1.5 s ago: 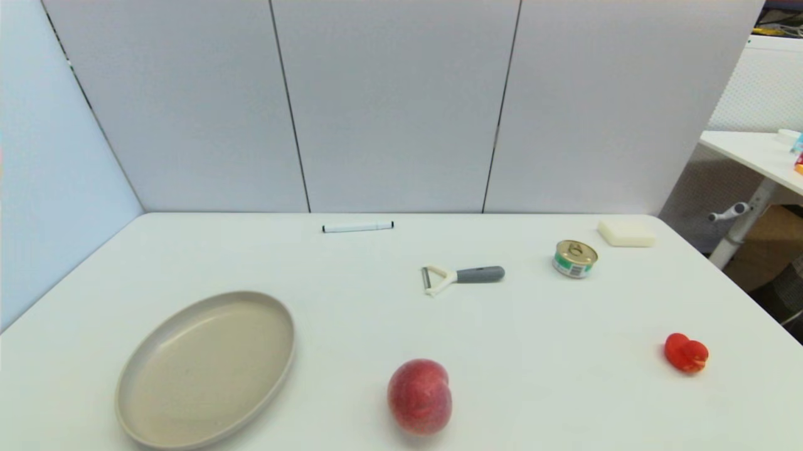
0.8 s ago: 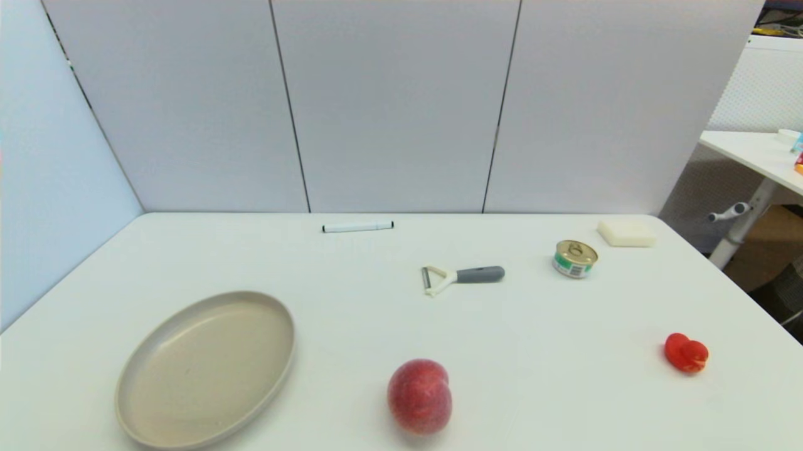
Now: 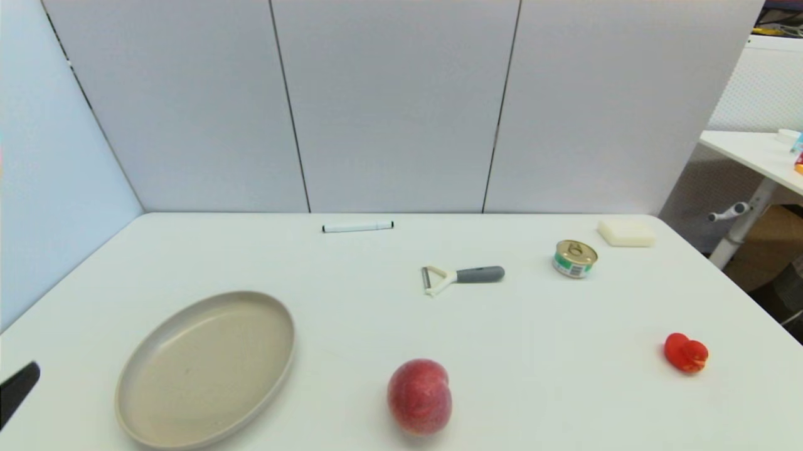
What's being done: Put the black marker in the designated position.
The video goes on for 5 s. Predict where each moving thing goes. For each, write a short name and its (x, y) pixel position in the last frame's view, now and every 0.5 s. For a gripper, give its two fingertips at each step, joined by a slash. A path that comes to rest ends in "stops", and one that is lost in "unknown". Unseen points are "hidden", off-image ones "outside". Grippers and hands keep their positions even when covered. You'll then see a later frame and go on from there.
robot's left gripper: outside/(38, 367) (121, 170)/(196, 195) (256, 177)/(298, 204) (303, 204)/(333, 234) (314, 198)/(341, 228) (324, 203)/(350, 230) (333, 204)/(357, 230) (333, 210)/(356, 235) (331, 206)/(355, 232) (340, 200)/(363, 225) (342, 209)/(364, 234)

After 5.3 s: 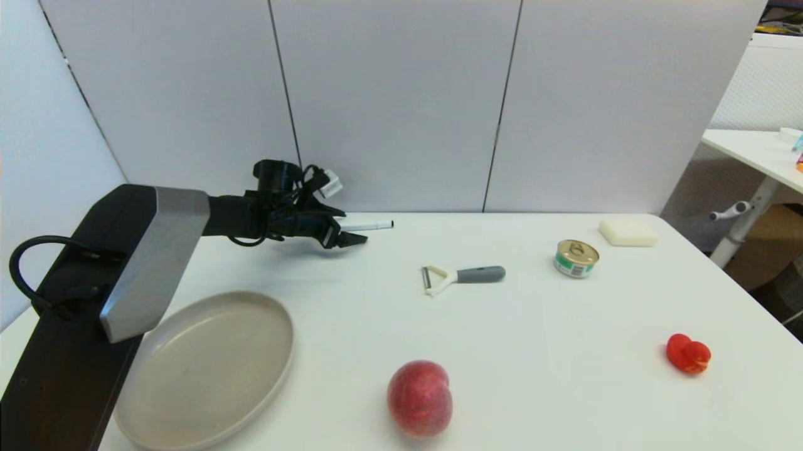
white marker with black ends: (358, 227) (358, 227) (358, 224) (356, 219) (340, 213) (285, 218) (164, 264) (126, 310) (93, 351) (95, 359) (95, 360)
robot's left gripper: (342, 214)/(365, 237) (341, 211)/(365, 233) (345, 217)/(360, 232) (352, 224)/(354, 227) (343, 206)/(346, 209) (284, 217)/(287, 220) (152, 265)/(157, 267) (79, 331)/(86, 332) (83, 357)/(90, 358) (88, 360)/(98, 361) (57, 323)/(101, 329)

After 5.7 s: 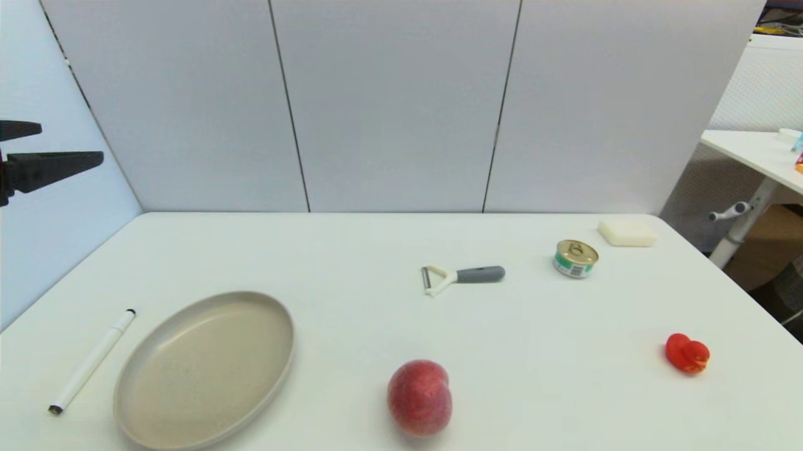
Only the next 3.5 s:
robot's left gripper: (32, 131)/(97, 158) outside/(46, 305) outside outside outside outside stops

